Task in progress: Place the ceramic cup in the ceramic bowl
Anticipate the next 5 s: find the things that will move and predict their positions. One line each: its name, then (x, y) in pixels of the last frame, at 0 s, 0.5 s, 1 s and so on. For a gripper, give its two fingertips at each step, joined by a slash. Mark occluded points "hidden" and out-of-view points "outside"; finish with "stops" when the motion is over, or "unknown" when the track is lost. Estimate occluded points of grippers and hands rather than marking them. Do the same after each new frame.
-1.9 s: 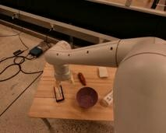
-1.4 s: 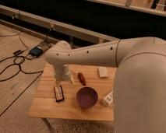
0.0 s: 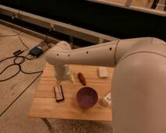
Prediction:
white cup: hidden hidden (63, 64) (63, 64) (63, 64) (63, 64) (64, 65) (66, 66) (71, 68) (74, 73) (79, 80)
robot's right gripper: (59, 87)/(75, 85) (63, 81)/(77, 77) (66, 70)/(79, 66) (66, 66)/(79, 63) (63, 62)/(75, 59) (63, 63)/(74, 60) (67, 65)/(73, 64) (71, 64)/(72, 64) (77, 67)/(78, 67) (81, 73)/(82, 73) (86, 79)/(87, 79)

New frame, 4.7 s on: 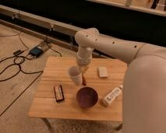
white cup: (75, 75) (81, 82) (84, 88) (85, 91) (84, 93) (84, 93) (84, 94) (85, 94) (87, 95) (89, 95) (89, 95)
robot's right gripper: (83, 75)/(84, 75) (89, 82)/(90, 82) (91, 87)/(93, 87) (91, 91)/(92, 91) (90, 92)/(92, 92) (90, 91)/(92, 91) (90, 92)/(93, 92) (85, 93)/(98, 91) (84, 93)/(100, 90) (83, 93)/(99, 89) (82, 92)/(98, 88)

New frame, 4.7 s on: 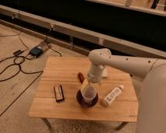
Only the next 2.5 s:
robot's right gripper: (82, 92)/(98, 89) (82, 91)/(98, 87) (81, 87)/(97, 83) stops

